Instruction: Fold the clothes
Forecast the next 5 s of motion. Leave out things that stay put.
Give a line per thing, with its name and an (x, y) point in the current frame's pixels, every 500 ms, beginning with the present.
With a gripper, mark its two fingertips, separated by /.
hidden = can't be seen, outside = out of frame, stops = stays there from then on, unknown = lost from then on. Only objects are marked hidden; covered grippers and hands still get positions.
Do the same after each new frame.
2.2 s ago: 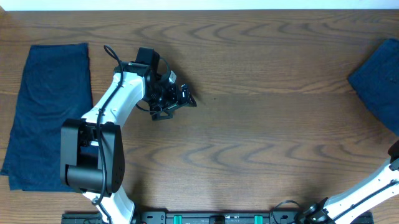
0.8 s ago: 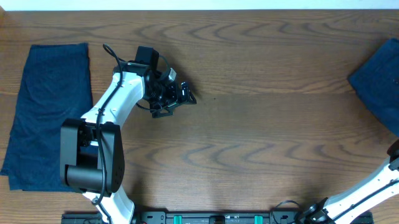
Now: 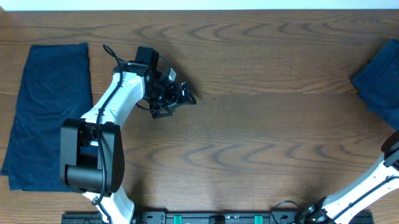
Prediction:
folded dark blue garment: (387, 85) (388, 91) (389, 96) stops
robot's left gripper: (173, 113)/(195, 102) (172, 114)/(195, 103) (172, 114)/(195, 103) (172, 113)/(195, 103) (156, 106)/(178, 94) (110, 102)/(143, 93) (97, 118)/(132, 108) (95, 118)/(131, 108) (92, 118)/(128, 107) (92, 118)/(128, 107) (93, 121)/(129, 111)

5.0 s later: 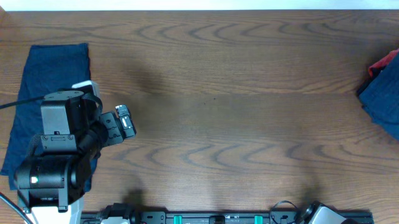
robot's left gripper: (93, 121)/(129, 111) (86, 90)/(124, 82) (79, 99)/(121, 97) (86, 110)/(127, 111) (89, 117)/(130, 118) (100, 117)/(137, 118) (105, 119)/(140, 120) (111, 124)/(144, 126) stops

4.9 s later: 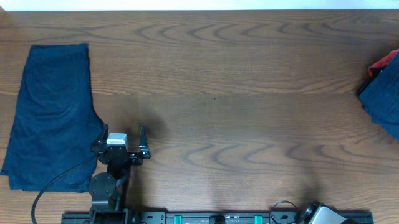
robot's right gripper: outside outside (333, 12)/outside (299, 89)/(345, 63) (286, 135)/(324, 114) (277, 146)/(312, 126) (284, 137)/(319, 129) (281, 137)/(313, 131) stops

